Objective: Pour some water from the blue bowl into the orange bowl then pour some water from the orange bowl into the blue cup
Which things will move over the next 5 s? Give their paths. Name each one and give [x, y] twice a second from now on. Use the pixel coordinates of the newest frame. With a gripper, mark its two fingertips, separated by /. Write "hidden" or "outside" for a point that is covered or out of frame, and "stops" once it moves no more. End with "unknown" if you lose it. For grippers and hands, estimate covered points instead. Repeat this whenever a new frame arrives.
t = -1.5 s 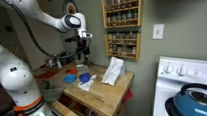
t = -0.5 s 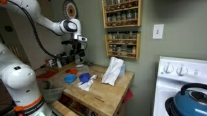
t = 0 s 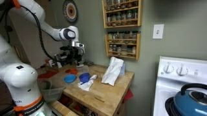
light blue bowl: [70, 78] [70, 78] [70, 78] [70, 78] [70, 78] [70, 78] [69, 78] [69, 79] [69, 78] [68, 77] [68, 74]
gripper: [79, 66]/[72, 65] [80, 66]/[73, 66] [78, 72]/[71, 71] [75, 76]/[68, 75] [74, 79]/[69, 77] [75, 79]/[70, 77] [75, 80]/[71, 79] [74, 80]/[73, 80] [74, 79]/[73, 79] [72, 78]/[72, 78] [72, 75]/[71, 75]

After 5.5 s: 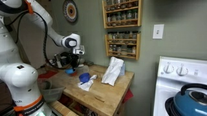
light blue bowl: [70, 71] [72, 70] [74, 70] [75, 70] [75, 70] [75, 70] stops

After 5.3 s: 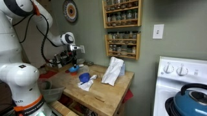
light blue bowl: [74, 69] [74, 69] [74, 68] [74, 68] [74, 68] [74, 68] [74, 68] [73, 68] [72, 69] [70, 71] [68, 75]
gripper: [76, 68]/[75, 68] [75, 67]/[75, 67] [76, 67]/[75, 67] [75, 67]/[75, 67] [75, 66]/[75, 66] [75, 66]/[75, 66] [76, 66]/[76, 66] [75, 67]/[75, 67] [76, 68]/[76, 68] [75, 71]/[75, 71] [73, 76]/[72, 76]

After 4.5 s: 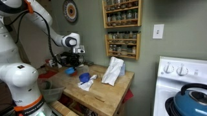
light blue bowl: [70, 71] [68, 75] [67, 79] stops
gripper: [75, 71]/[75, 71] [73, 76]/[72, 76] [72, 79]/[72, 79] [73, 80]/[72, 80] [76, 76]/[71, 75] [77, 71]/[70, 69] [77, 70]/[71, 68] [78, 71]/[72, 69] [78, 72]/[74, 71] [76, 71]/[76, 71] [78, 70]/[78, 70]

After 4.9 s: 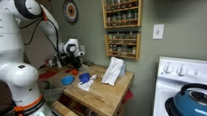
small orange bowl: [75, 72] [77, 70] [79, 69] [81, 68] [83, 70] [85, 71] [86, 71] [85, 71] stops
gripper: [78, 71]/[77, 71] [81, 68]/[81, 68] [83, 66]/[83, 66] [85, 66]/[84, 66] [86, 67]/[86, 67] [88, 68]/[88, 68] [89, 68]/[89, 68] [88, 67]/[88, 67] [88, 67]/[88, 67] stops

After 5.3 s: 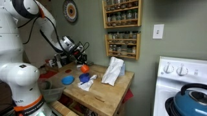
small orange bowl: [85, 69] [85, 68] [85, 67] [85, 66] [85, 65] [85, 64] [85, 63] [85, 63] [85, 63] [80, 66] [76, 68]
gripper: [87, 65]/[87, 65] [88, 64]/[87, 65] [88, 63]/[88, 64] [87, 62]/[87, 63] [87, 61]/[87, 61] [87, 60]/[87, 60] [87, 59]/[87, 59] [87, 58]/[87, 58] [87, 59]/[87, 60] [85, 63]/[85, 63] [80, 65]/[80, 65]

